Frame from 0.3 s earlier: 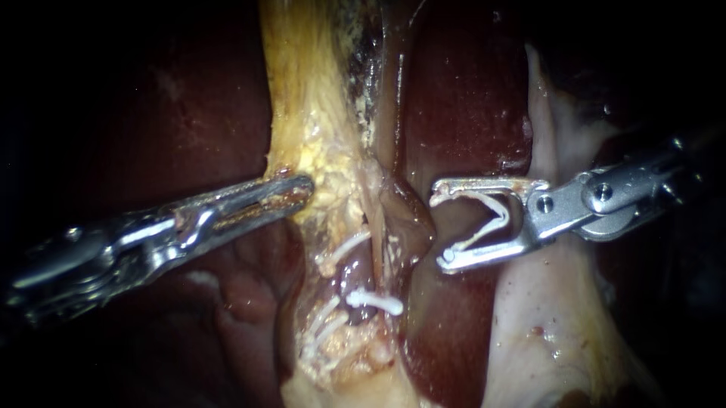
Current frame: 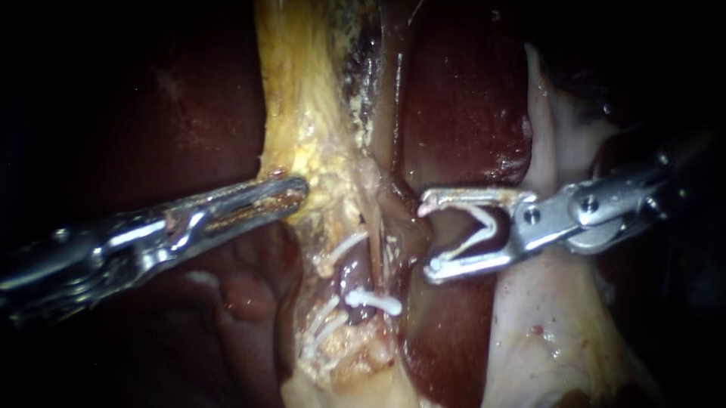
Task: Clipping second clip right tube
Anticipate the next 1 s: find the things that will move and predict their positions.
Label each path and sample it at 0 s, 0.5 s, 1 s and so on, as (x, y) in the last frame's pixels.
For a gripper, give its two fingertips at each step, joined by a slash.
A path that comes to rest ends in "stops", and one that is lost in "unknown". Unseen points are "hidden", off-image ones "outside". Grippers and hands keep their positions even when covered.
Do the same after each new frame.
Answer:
white surgical clip: (463, 232) (405, 274) (363, 294)
yellowish gallbladder: (309, 108) (286, 109) (286, 112)
left gripper: (305, 182)/(303, 201) (270, 186)/(267, 207) (273, 193)/(270, 213)
right gripper: (422, 195)/(428, 274) (370, 245)/(373, 312) (329, 270)/(334, 325)

